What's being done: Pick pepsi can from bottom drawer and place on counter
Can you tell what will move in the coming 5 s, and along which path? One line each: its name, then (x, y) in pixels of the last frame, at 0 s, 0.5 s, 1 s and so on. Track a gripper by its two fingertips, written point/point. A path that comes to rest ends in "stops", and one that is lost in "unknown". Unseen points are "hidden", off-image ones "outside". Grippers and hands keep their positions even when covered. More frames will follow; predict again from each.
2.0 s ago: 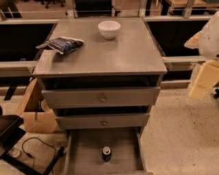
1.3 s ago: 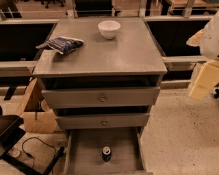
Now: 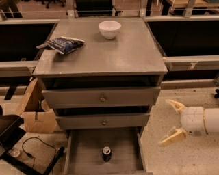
robot gripper: (166, 101)/(159, 144) (162, 102)/(156, 144) (159, 104)/(152, 144) (148, 109)/(139, 146) (137, 116)/(128, 148) (135, 122)/(125, 152) (132, 124)/(122, 154) (124, 129)/(116, 158) (116, 131)/(111, 160) (110, 135)/(107, 165) (105, 140)/(104, 167)

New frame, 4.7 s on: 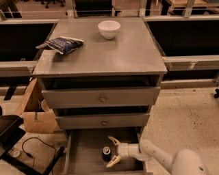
blue pepsi can: (107, 154) (107, 154) (106, 154) (106, 154) (105, 154) (111, 142) (124, 135) (133, 136) (131, 146) (131, 154) (133, 154)
robot gripper: (109, 137)/(106, 166) (104, 141)/(103, 167) (101, 144)/(101, 165) (100, 146)/(100, 161) (100, 147)/(99, 158) (106, 135)/(104, 145) (120, 125)/(116, 136) (128, 124)/(123, 137) (122, 131)/(116, 151) (120, 137)/(113, 161) (121, 138)/(114, 162)

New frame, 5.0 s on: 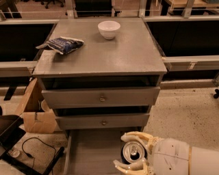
blue pepsi can: (133, 154) (142, 131) (154, 100) (158, 70) (138, 46) (120, 33) (111, 41) (107, 48) stops
robot gripper: (121, 138)/(114, 162) (131, 113)/(124, 133) (146, 82)/(139, 97) (152, 52)/(144, 62) (134, 28)/(126, 37) (116, 16)/(108, 23) (106, 26)/(99, 33) (103, 33)/(95, 39) (102, 32)/(94, 41) (102, 31)/(92, 44) (101, 26)/(91, 38)

